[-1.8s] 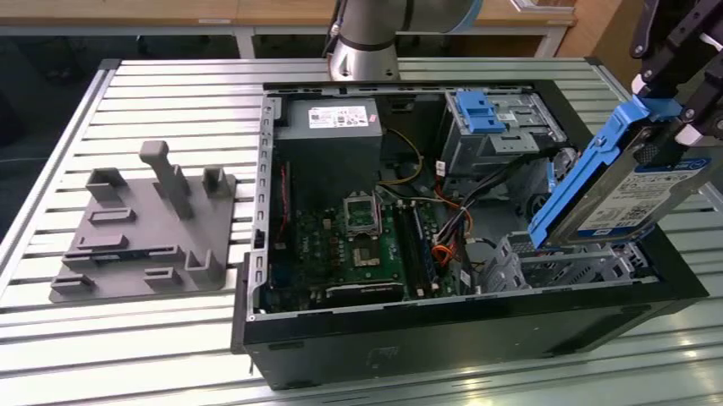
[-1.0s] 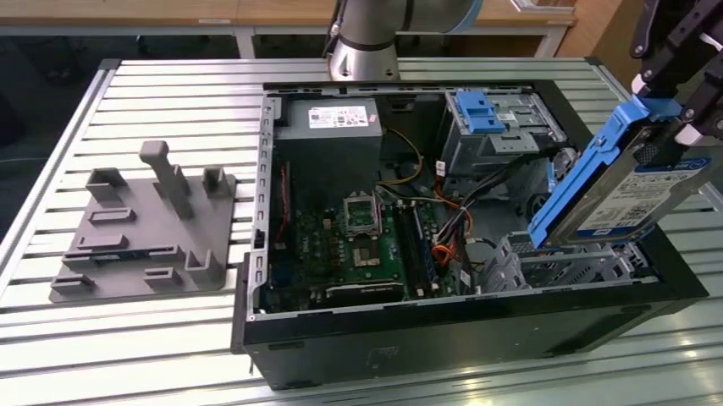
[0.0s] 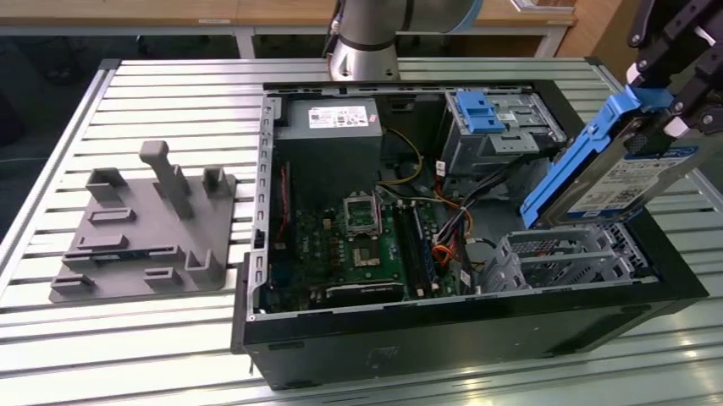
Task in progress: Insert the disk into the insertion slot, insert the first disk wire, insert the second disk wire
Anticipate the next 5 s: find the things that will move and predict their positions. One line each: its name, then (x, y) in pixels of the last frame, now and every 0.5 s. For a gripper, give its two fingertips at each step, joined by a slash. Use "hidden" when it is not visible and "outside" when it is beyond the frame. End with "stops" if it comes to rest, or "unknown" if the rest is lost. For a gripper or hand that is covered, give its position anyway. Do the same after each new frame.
gripper: (616, 118)/(635, 145) (616, 117)/(634, 144) (618, 117)/(636, 145) (622, 118)/(641, 145) (622, 119)/(641, 146) (622, 120)/(640, 148) (620, 123)/(638, 150) (618, 126)/(636, 153) (616, 129)/(634, 156) (615, 132)/(633, 159) (614, 134)/(632, 161)

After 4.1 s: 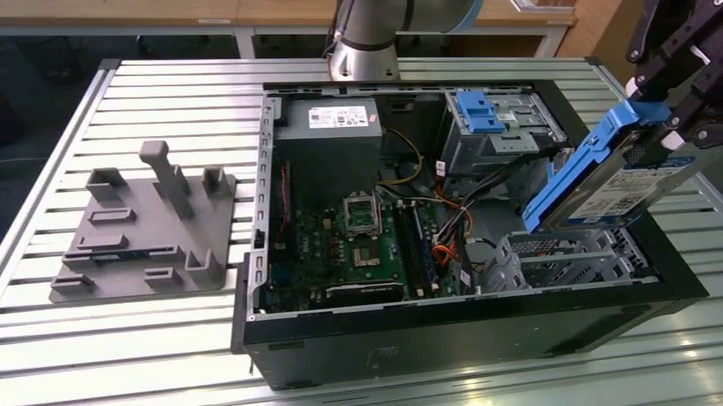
hard disk in blue caddy: (628, 169) (627, 172) (626, 174) (624, 177) (622, 180) (619, 183) (616, 186) (614, 189) (611, 192) stops
gripper: (616, 129)/(634, 156) (615, 132)/(633, 159) (614, 135)/(631, 162) (612, 138)/(629, 165) (610, 141)/(627, 168) (607, 145)/(624, 171) (604, 149)/(620, 176) (601, 153)/(617, 180) (599, 156)/(615, 183) stops

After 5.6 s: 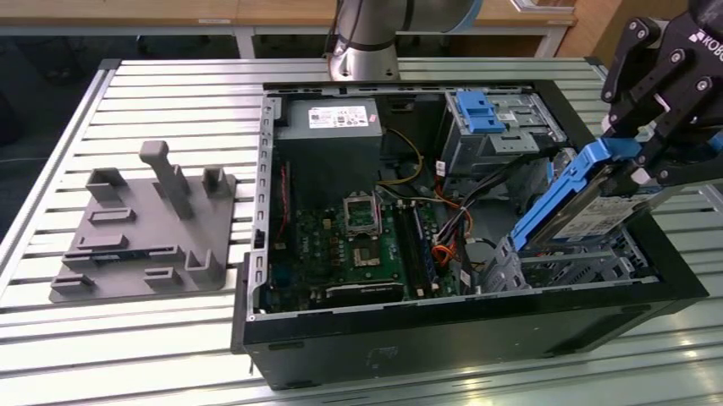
hard disk in blue caddy: (607, 195) (605, 196) (604, 197) (603, 197) (602, 200) (600, 202) (597, 206) (592, 212) (586, 218) (580, 224) (572, 233)
gripper: (594, 162)/(609, 188) (593, 163)/(608, 189) (592, 164)/(607, 191) (592, 165)/(607, 192) (590, 167)/(605, 193) (589, 170)/(604, 196) (586, 174)/(601, 200) (581, 181)/(595, 207) (576, 188)/(590, 214) (571, 195)/(584, 220) (568, 199)/(581, 224)

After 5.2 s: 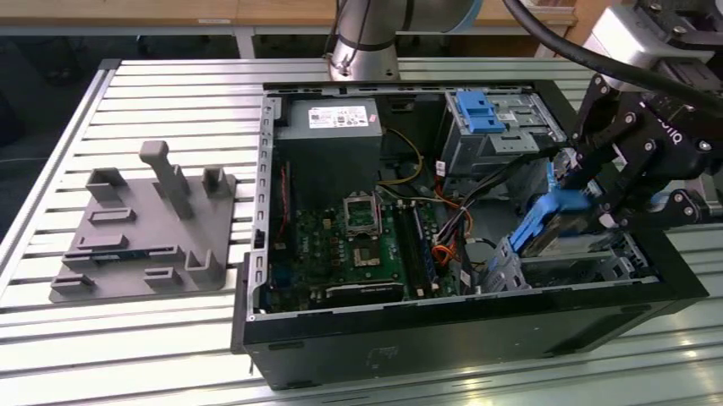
hard disk in blue caddy: (568, 237) (556, 250) (543, 264) (538, 270) stops
gripper: (567, 196)/(583, 227) (565, 189)/(587, 233) (565, 189)/(587, 233) (565, 189)/(587, 233) (565, 189)/(587, 233) (560, 182)/(581, 223) (554, 173)/(575, 213) (560, 173)/(581, 213) (575, 174)/(597, 213) (590, 175)/(613, 213) (587, 174)/(609, 211)

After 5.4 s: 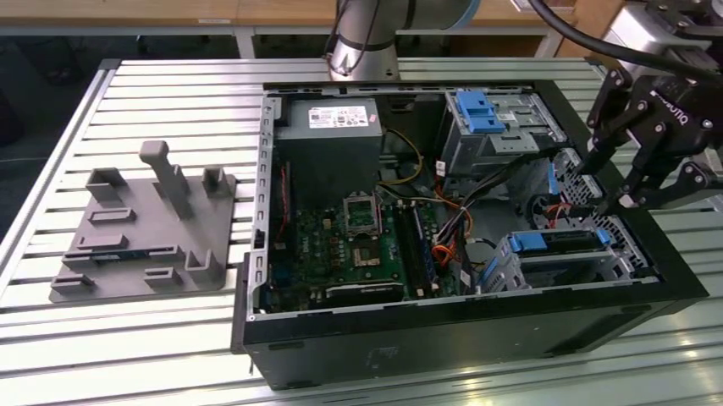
gripper: (585, 176)/(606, 213) (585, 179)/(605, 214) (583, 184)/(594, 203) (582, 187)/(593, 206) (585, 194)/(597, 213) (582, 199)/(594, 218) (581, 200)/(593, 219) (578, 203)/(590, 222) (578, 203)/(589, 222) (579, 207)/(587, 219) (580, 211)/(583, 216)

